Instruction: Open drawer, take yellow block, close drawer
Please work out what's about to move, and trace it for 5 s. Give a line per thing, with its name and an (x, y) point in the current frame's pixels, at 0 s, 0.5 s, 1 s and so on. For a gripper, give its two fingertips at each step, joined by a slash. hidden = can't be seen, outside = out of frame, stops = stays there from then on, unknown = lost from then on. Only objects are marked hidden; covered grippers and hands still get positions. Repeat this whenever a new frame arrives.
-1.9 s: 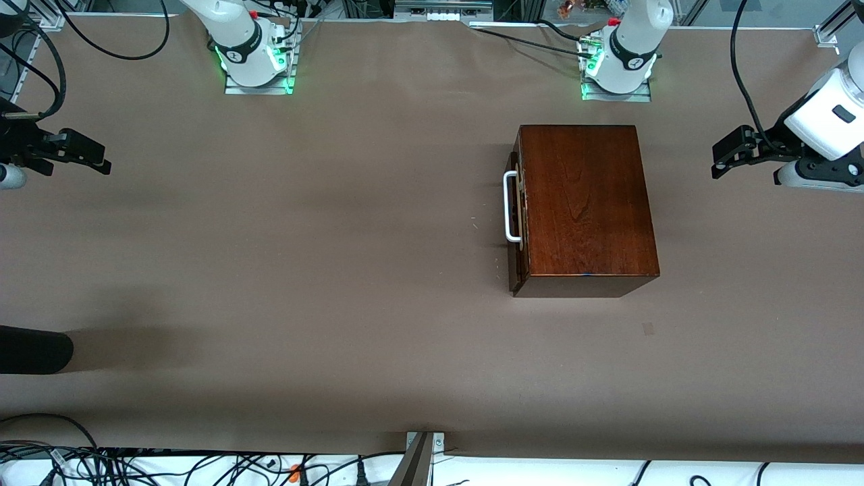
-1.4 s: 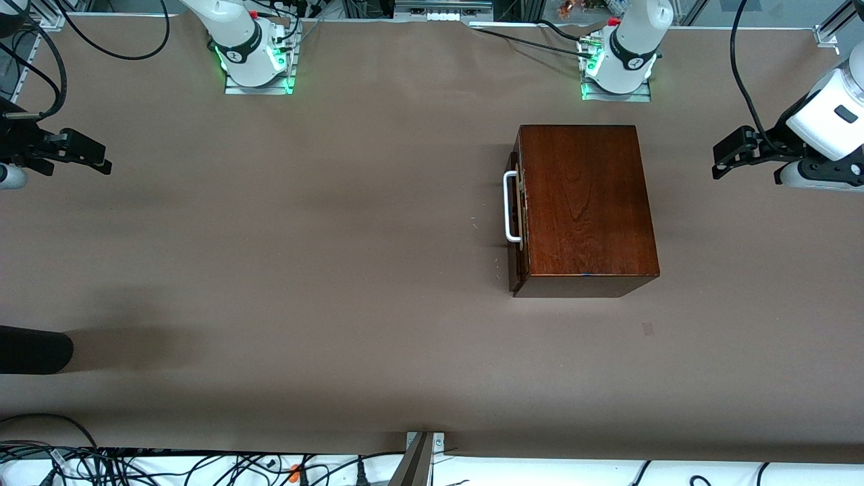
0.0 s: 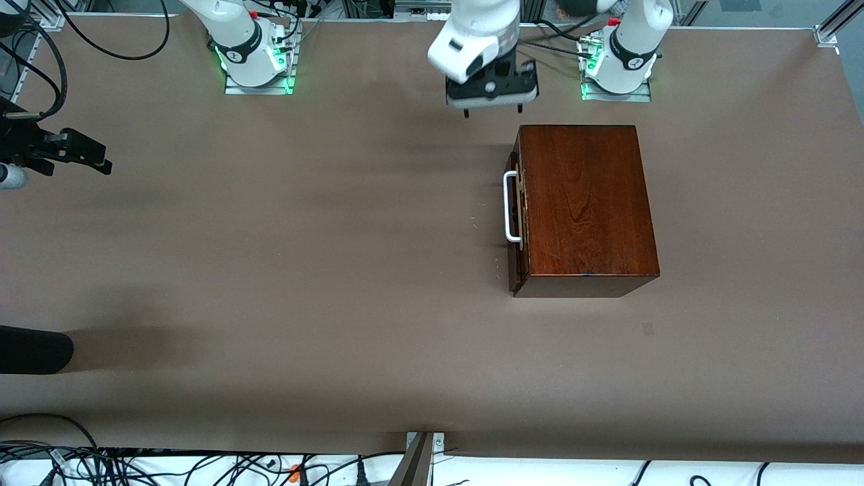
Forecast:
wooden drawer with white handle: (564, 211) (564, 211) (564, 211) (563, 211) (563, 211) (562, 211) (543, 211) (526, 211) (510, 211) (497, 211) (490, 211)
yellow block: hidden hidden hidden hidden hidden hidden hidden (512, 182) (496, 183) (482, 183) (475, 185)
robot's left gripper: (469, 112)/(517, 108) (468, 165)/(511, 162) (470, 184)/(510, 183) (475, 200)/(512, 200) (473, 205)/(510, 203) (469, 205)/(506, 202) (449, 203)/(485, 199) (436, 203)/(472, 199) (419, 201)/(455, 198) (405, 201)/(441, 198) (392, 203)/(429, 200)

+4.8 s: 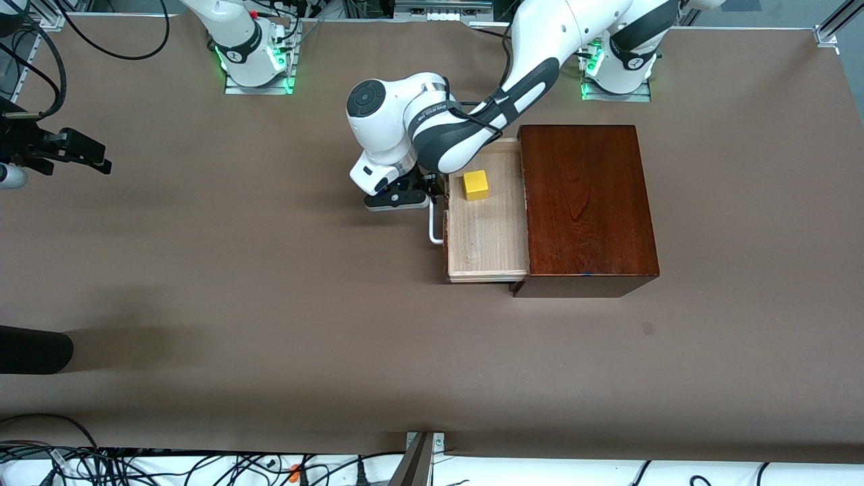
robot's left gripper: (397, 202)/(433, 200) (390, 201)/(429, 196) (468, 177)/(518, 170) (574, 195)/(626, 190) (687, 185)/(741, 189) (721, 171)/(776, 175) (710, 171)/(766, 177) stops
robot's right gripper: (54, 170)/(107, 169) (54, 170)/(107, 169) (54, 170)/(107, 169) (58, 165)/(111, 164) (77, 164)/(129, 161) (176, 182)/(219, 193) (302, 179)/(332, 207) (415, 171)/(428, 207) (458, 164)/(467, 199) (471, 167)/(480, 200) (472, 168)/(481, 200)

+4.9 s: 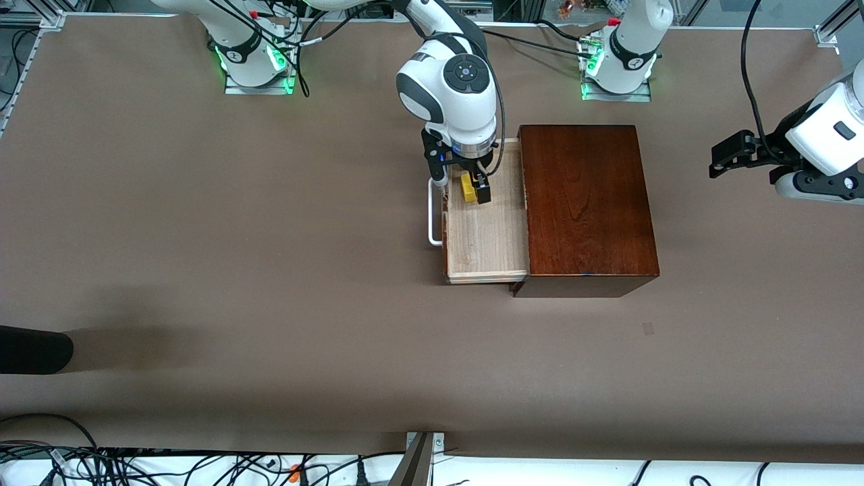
yellow block: (474, 186) (474, 186) (470, 186) (458, 181) (409, 179) (314, 217) (239, 234) (226, 243) (232, 247) stops
robot's left gripper: (713, 172)/(769, 177) (713, 172)/(770, 178) (713, 172)/(770, 178) (714, 172)/(770, 178) (714, 172)/(771, 178) (687, 167)/(742, 176) (562, 132)/(609, 158) (438, 109)/(461, 147) (413, 150)/(415, 188) (425, 181)/(423, 216) (435, 180)/(435, 217)
robot's right gripper: (472, 168)/(481, 200) (470, 171)/(479, 203) (469, 182)/(475, 201) (462, 173)/(468, 193) (402, 172)/(415, 193) (300, 213)/(320, 229) (224, 232)/(247, 241) (213, 243)/(235, 247) (218, 247)/(239, 249) (223, 249)/(247, 250) (216, 252)/(249, 252)

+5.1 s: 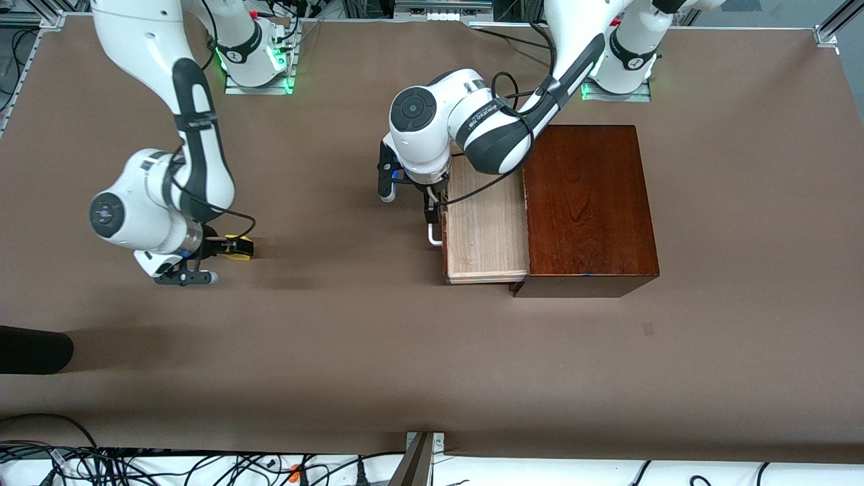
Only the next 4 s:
wooden drawer with white handle: (489, 211) (500, 211) (521, 211) (548, 211) (561, 211) stops
robot's left gripper: (436, 180)/(436, 216) (446, 179)/(447, 215) (467, 178)/(471, 214) (491, 178)/(498, 214) (511, 182)/(521, 219) (495, 185)/(513, 218) (472, 175)/(504, 204) (565, 175)/(618, 195) (672, 178)/(733, 184)
robot's right gripper: (214, 252)/(248, 252) (170, 244)/(210, 244) (126, 216)/(173, 215) (84, 182)/(138, 180) (92, 180)/(144, 179) (66, 162)/(118, 164) stops

